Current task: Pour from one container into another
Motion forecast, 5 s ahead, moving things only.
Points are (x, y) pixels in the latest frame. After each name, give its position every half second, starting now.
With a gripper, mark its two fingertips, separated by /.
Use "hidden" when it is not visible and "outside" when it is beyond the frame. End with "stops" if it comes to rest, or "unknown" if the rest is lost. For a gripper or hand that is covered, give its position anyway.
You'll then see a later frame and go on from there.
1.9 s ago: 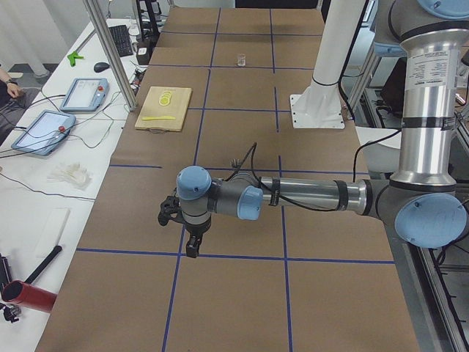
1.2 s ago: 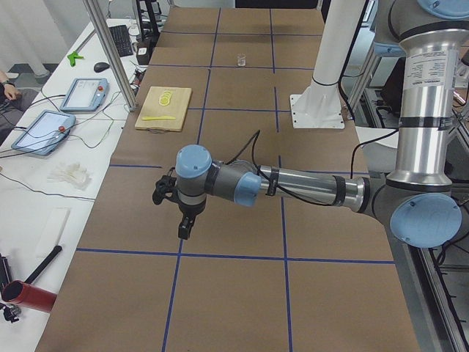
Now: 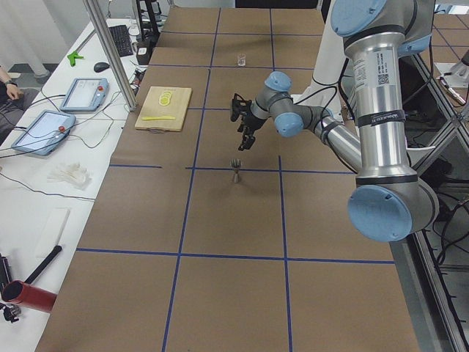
steel jigger: (236, 171) (236, 171) (236, 171) (236, 171) (236, 171) (236, 171) (236, 171) (236, 171) (236, 171) (235, 167) (232, 148)
robot's left gripper: (240, 150)/(240, 133) (255, 159)/(252, 144) (248, 166)/(245, 152) (243, 171)/(240, 157) (240, 175)/(236, 161) (238, 176)/(235, 162) (237, 177)/(234, 164) (236, 179)/(233, 168) (234, 179)/(232, 170) (232, 174)/(231, 171) (229, 154)/(229, 150)
robot's right gripper: outside (235, 4)/outside (244, 11)/(246, 5) (248, 17)/(250, 11) (247, 17)/(248, 11) (248, 21)/(248, 14) (250, 27)/(250, 19) (251, 29)/(252, 22) (252, 29)/(252, 22) (252, 30)/(252, 22) (250, 33)/(250, 25)

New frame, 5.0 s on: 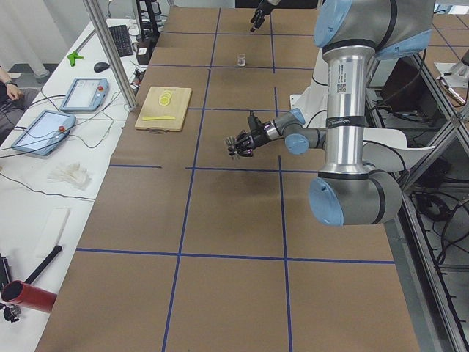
steel jigger: (232, 148) (230, 141) (228, 134) (226, 128) (224, 123) stops
robot's left gripper: (229, 154)/(229, 151) (226, 142)/(226, 138) (224, 138)/(224, 134) (221, 134)/(222, 130) (220, 127)/(221, 123) stops
robot's right gripper: (250, 33)/(251, 25) (250, 44)/(250, 36) (251, 48)/(250, 40) (252, 54)/(250, 47) (251, 63)/(249, 55) (247, 63)/(246, 54) (243, 63)/(242, 54) (239, 64)/(238, 55) (239, 64)/(238, 56) (239, 67)/(238, 58) (238, 67)/(237, 60)

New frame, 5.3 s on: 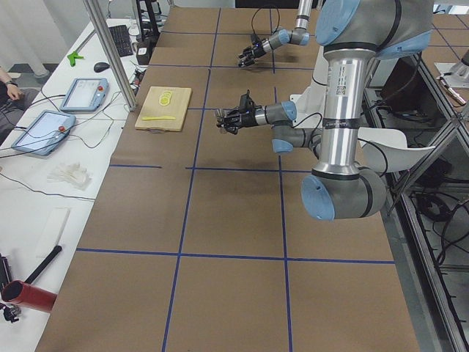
steel jigger: (221, 121) (220, 118) (220, 115) (223, 106) (227, 95) (229, 90) (230, 90) (231, 89) (229, 86) stops
small clear glass: (241, 60) (238, 56) (234, 52) (229, 51) (222, 51) (219, 50) (219, 49) (219, 47) (221, 51) (222, 53) (223, 55)
robot's left gripper: (217, 125)/(218, 122) (217, 124)/(218, 120) (217, 120)/(218, 117) (219, 108)/(220, 105) (224, 99)/(225, 96) (227, 92)/(229, 89) (228, 91)/(230, 88) (230, 93)/(231, 91) (226, 90)/(228, 88) (225, 87)/(227, 85) (225, 87)/(227, 85)
robot's right gripper: (238, 67)/(237, 60) (237, 65)/(236, 60) (232, 58)/(230, 53) (224, 53)/(222, 48) (219, 57)/(215, 51) (217, 58)/(213, 52) (217, 56)/(212, 50) (218, 55)/(213, 48) (220, 58)/(214, 52) (223, 63)/(217, 56) (224, 65)/(218, 59)

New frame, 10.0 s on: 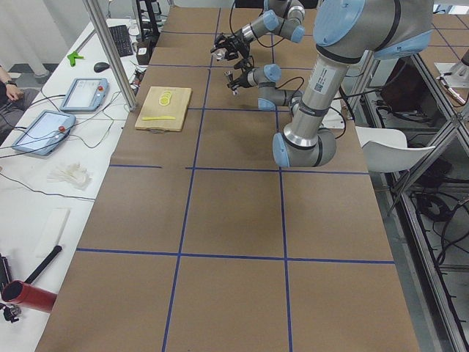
steel jigger: (232, 83) (233, 83) (233, 83) (233, 82) (232, 82) (230, 81) (224, 82) (217, 84) (211, 91) (205, 115) (205, 138)
small clear glass: (218, 54) (219, 55) (220, 56) (221, 56) (221, 54) (220, 52) (221, 47) (222, 42) (223, 39) stops
robot's left gripper: (229, 86)/(231, 84) (230, 87)/(232, 85) (230, 86)/(232, 85) (230, 86)/(232, 84) (229, 85)/(232, 83) (226, 84)/(229, 82) (224, 84)/(226, 82) (220, 84)/(222, 81) (208, 93)/(210, 91) (201, 119)/(202, 116) (202, 145)/(203, 142)
robot's right gripper: (215, 60)/(210, 53) (215, 60)/(210, 54) (216, 62)/(211, 55) (217, 62)/(211, 54) (217, 61)/(211, 53) (217, 61)/(212, 52) (216, 51)/(212, 42) (218, 46)/(216, 39) (220, 44)/(218, 38) (222, 46)/(222, 42) (221, 43)/(222, 39)

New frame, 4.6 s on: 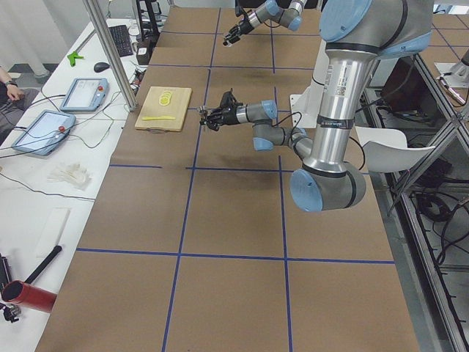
steel jigger: (204, 119) (205, 141) (208, 152) (213, 157) (217, 161) (220, 163) (222, 164) stops
small clear glass: (226, 41) (226, 41) (226, 42) (225, 44) (225, 46) (225, 46) (225, 47) (226, 48) (227, 49) (228, 50) (230, 51)
robot's left gripper: (201, 123)/(202, 120) (202, 148)/(202, 144) (202, 161)/(202, 157) (207, 164)/(207, 160) (213, 166)/(213, 162) (215, 166)/(216, 163) (218, 168)/(218, 164) (219, 170)/(219, 163) (219, 171)/(220, 161) (223, 171)/(225, 156) (232, 175)/(234, 160)

